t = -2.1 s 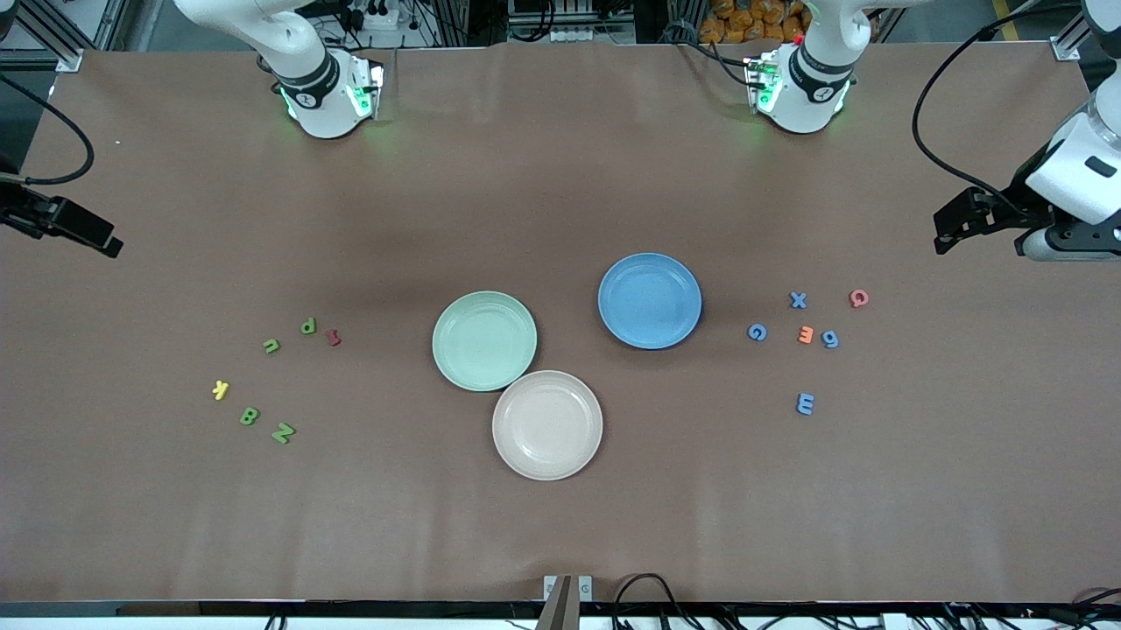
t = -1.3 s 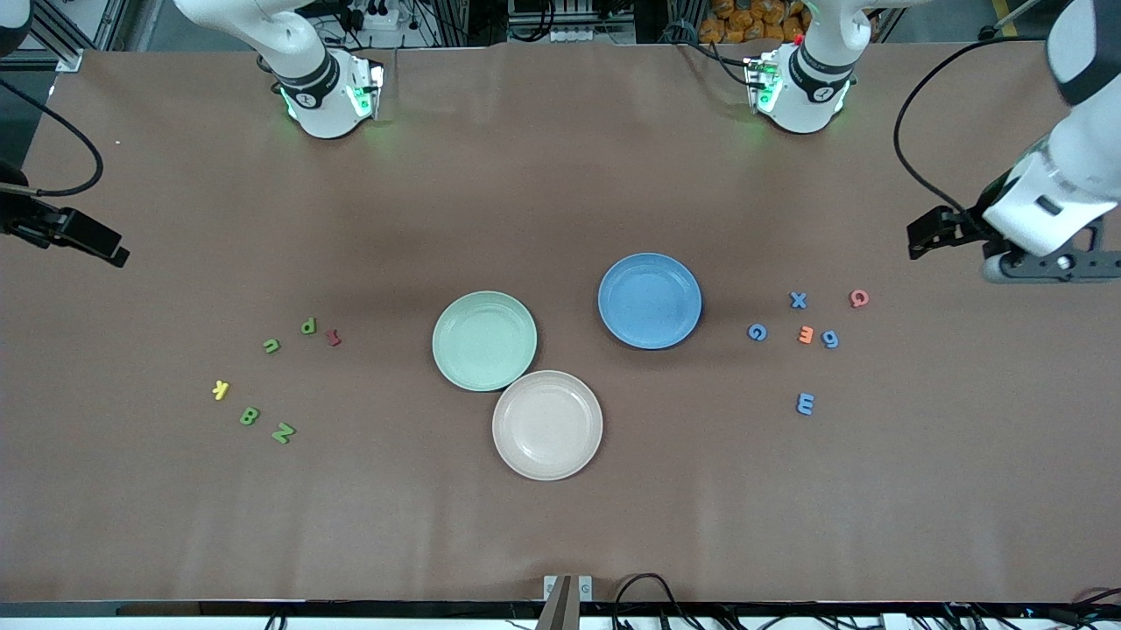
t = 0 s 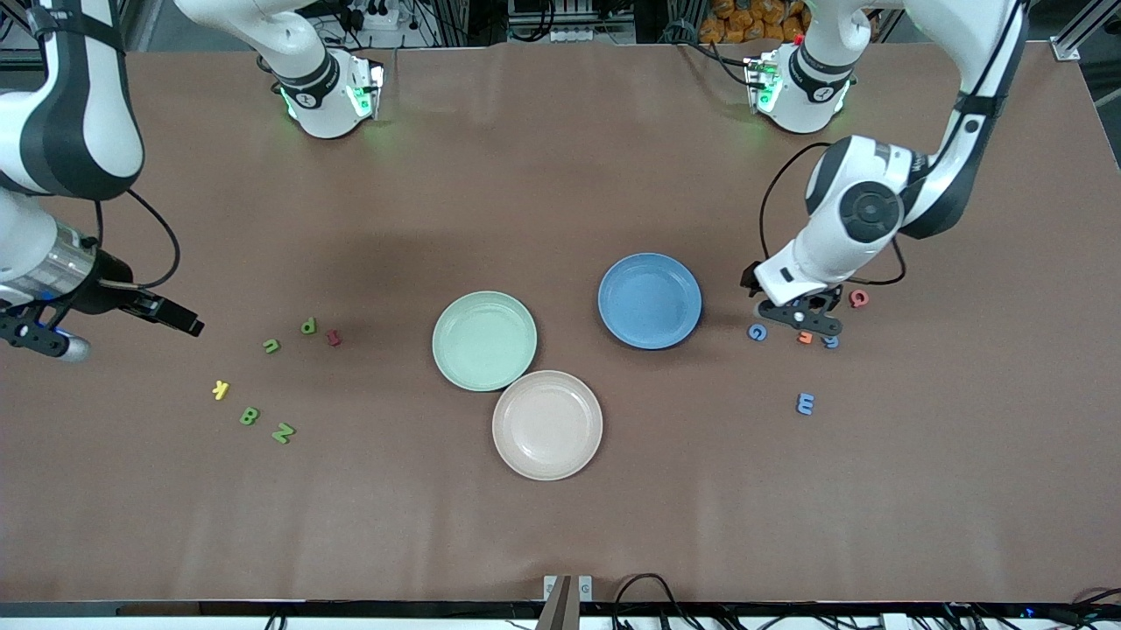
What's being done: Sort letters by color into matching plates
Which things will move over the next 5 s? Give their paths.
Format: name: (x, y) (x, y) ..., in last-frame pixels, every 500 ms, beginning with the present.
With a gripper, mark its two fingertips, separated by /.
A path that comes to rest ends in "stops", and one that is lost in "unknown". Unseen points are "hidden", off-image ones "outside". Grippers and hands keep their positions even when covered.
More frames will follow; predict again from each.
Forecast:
robot's left gripper: (753, 294)/(801, 307) (739, 301)/(782, 319) (731, 310)/(773, 328) (732, 316)/(773, 336) (740, 321)/(780, 340) (750, 332)/(766, 339) (750, 336)/(766, 342) (747, 346)/(765, 352) (743, 347)/(760, 352) (713, 337)/(731, 342) (653, 302)/(671, 305)
robot's right gripper: (151, 313)/(199, 330) (181, 326)/(224, 346) (201, 322)/(236, 345) (213, 317)/(239, 348) (222, 323)/(238, 361) (234, 328)/(244, 367) (253, 332)/(258, 372) (261, 333)/(267, 372) (265, 333)/(271, 372) stops

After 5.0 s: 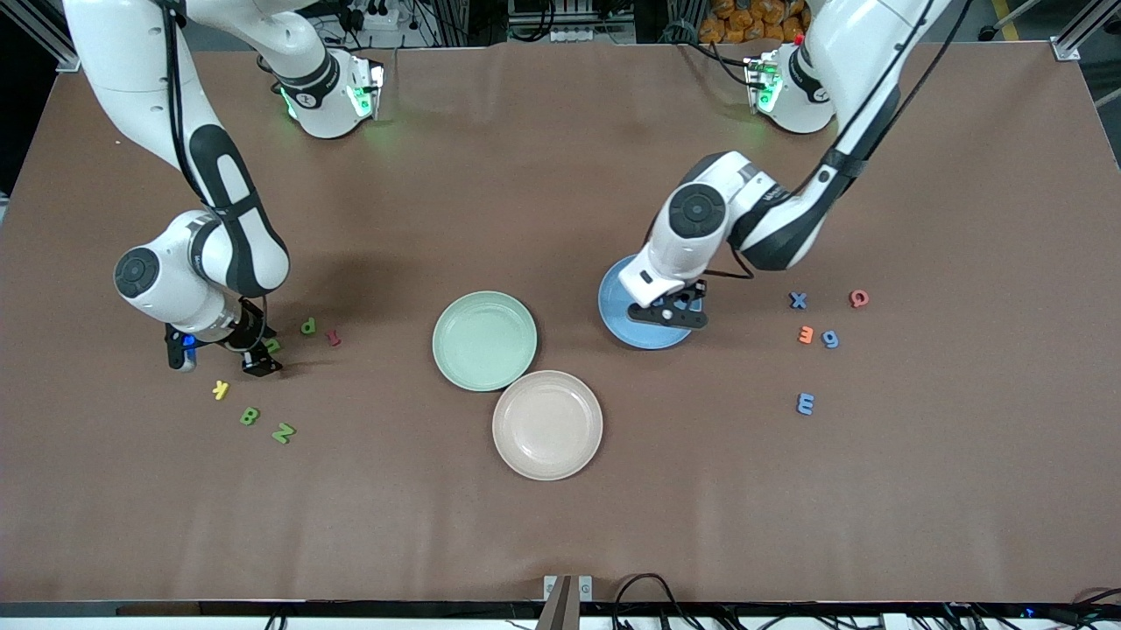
robot's left gripper: (649, 299)/(666, 301) (635, 286)/(654, 289) (634, 293)/(679, 299) (681, 323)/(728, 330) (725, 340)/(772, 350) (775, 359)/(823, 373) (785, 378)/(832, 393) (783, 390)/(830, 404) (785, 393)/(831, 407) (791, 399)/(820, 407) (801, 404)/(814, 408)
robot's right gripper: (272, 336)/(278, 366) (273, 337)/(278, 364) (274, 337)/(278, 361) (274, 334)/(279, 357) (273, 333)/(278, 355) (273, 337)/(276, 349) (273, 337)/(277, 347) (276, 341)/(282, 350) (270, 349)/(279, 356) (283, 359)/(294, 365) (325, 360)/(338, 363)

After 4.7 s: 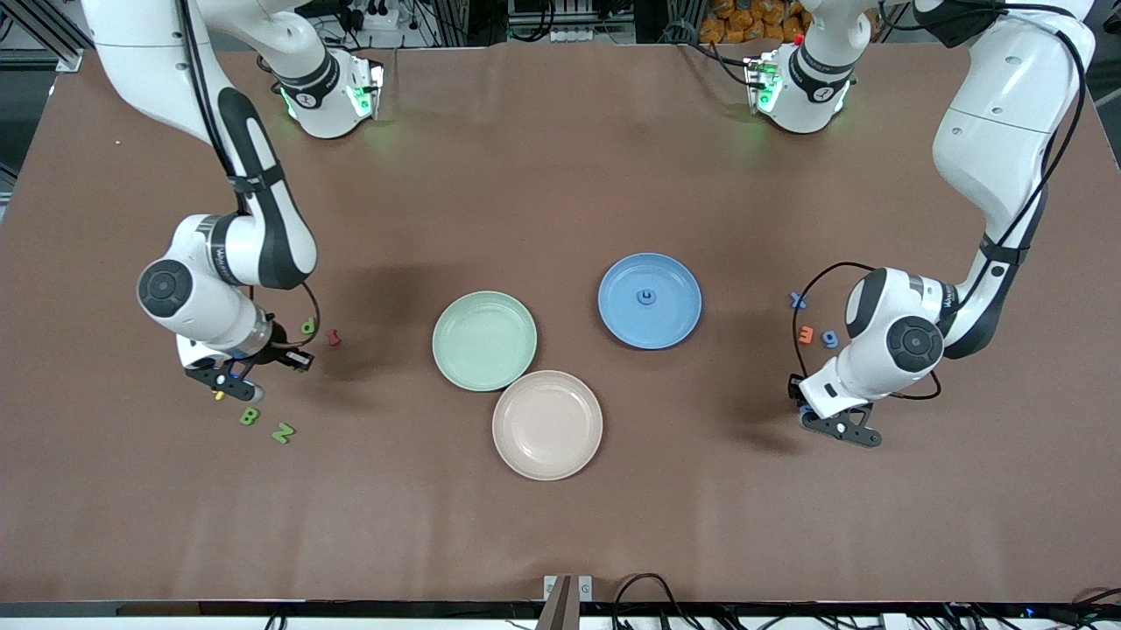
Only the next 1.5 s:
robot's left gripper: (798, 403)/(817, 408) (800, 404)/(813, 408) (765, 376)/(778, 379) (720, 335)/(733, 337)
robot's right gripper: (295, 361)/(307, 366) (342, 358)/(354, 361) (383, 350)/(396, 352) (419, 350)/(433, 352)

